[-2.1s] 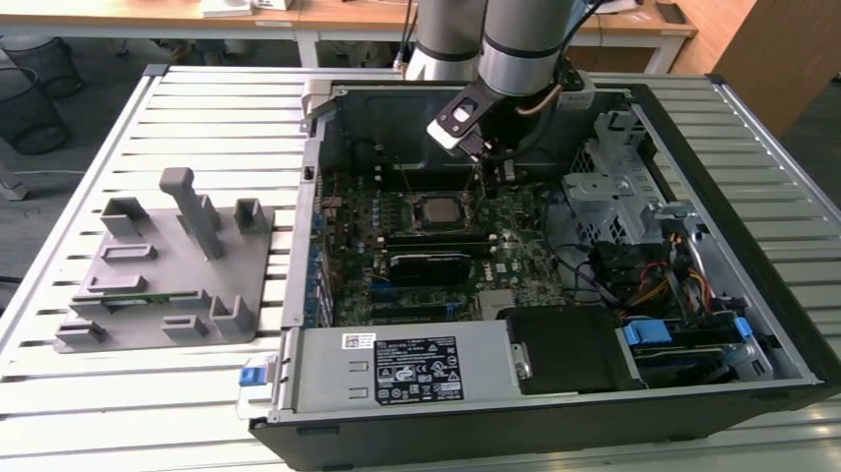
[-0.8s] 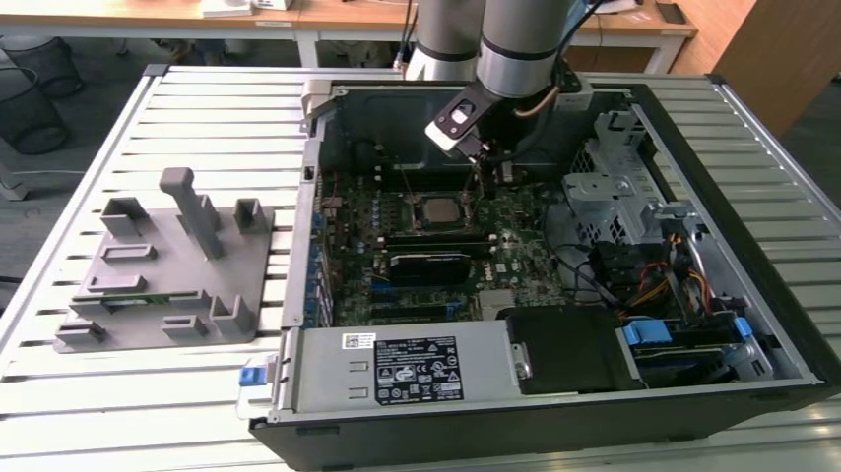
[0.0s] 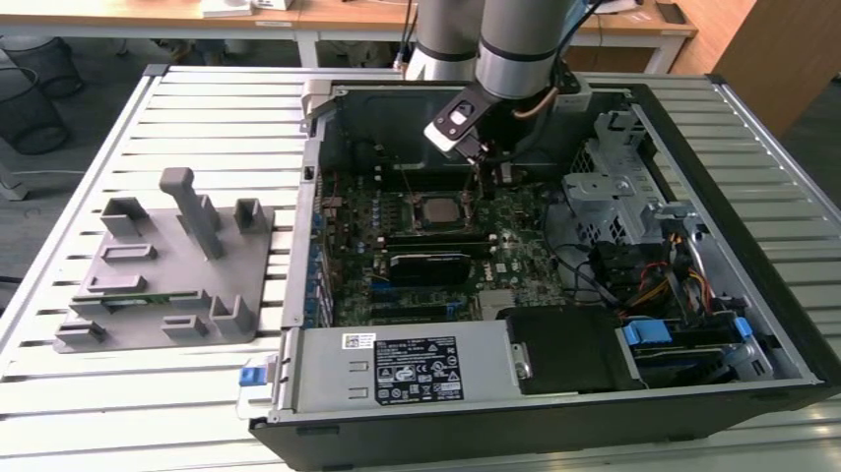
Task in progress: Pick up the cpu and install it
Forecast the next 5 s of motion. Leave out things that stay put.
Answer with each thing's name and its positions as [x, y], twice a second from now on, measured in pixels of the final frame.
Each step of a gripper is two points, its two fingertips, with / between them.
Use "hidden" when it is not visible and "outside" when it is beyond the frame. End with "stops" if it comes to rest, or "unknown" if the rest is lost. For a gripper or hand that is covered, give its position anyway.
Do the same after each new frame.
metal CPU socket load plate: [470, 194] [470, 194] [469, 194] [469, 194] [469, 194] [468, 194] [467, 194] [467, 194] [445, 207] stops

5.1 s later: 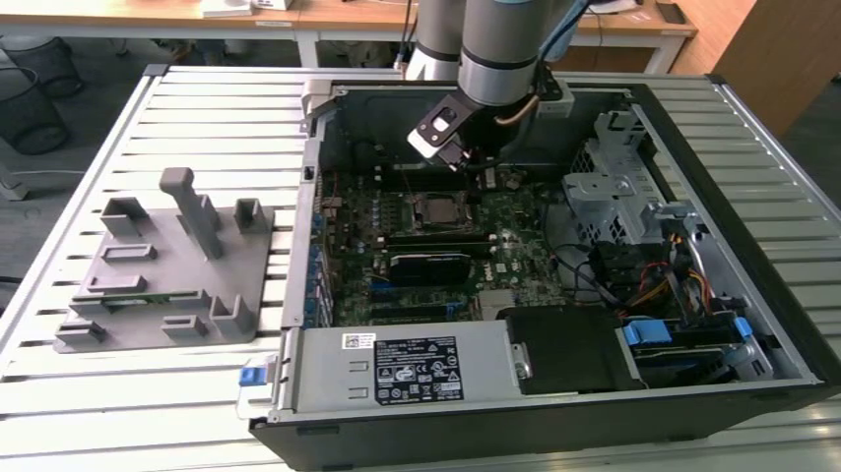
gripper: [471, 209]/[471, 209] [465, 210]/[465, 210] [458, 210]/[458, 210] [451, 211]/[451, 211] [446, 211]/[446, 211] [440, 212]/[440, 212] [435, 213]/[434, 212] [431, 213]/[431, 213] stops

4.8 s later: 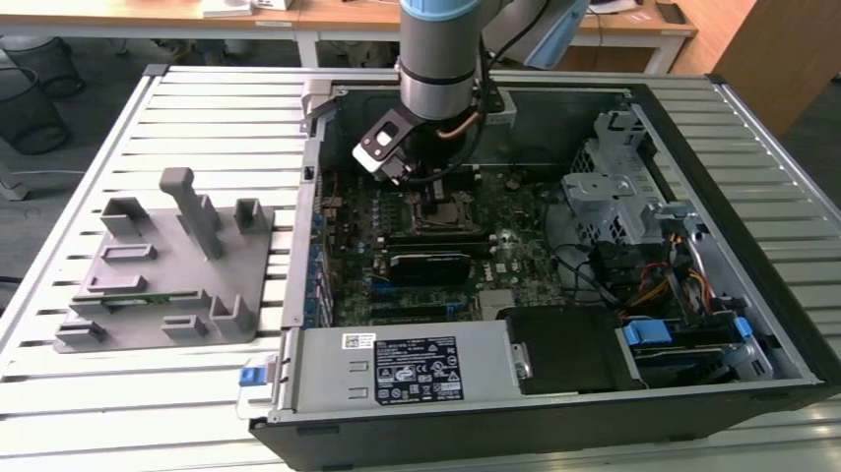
gripper: [428, 219]/[428, 219] [432, 219]/[432, 219] [438, 219]/[437, 219] [439, 214]/[438, 214] [439, 209]/[439, 208] stops

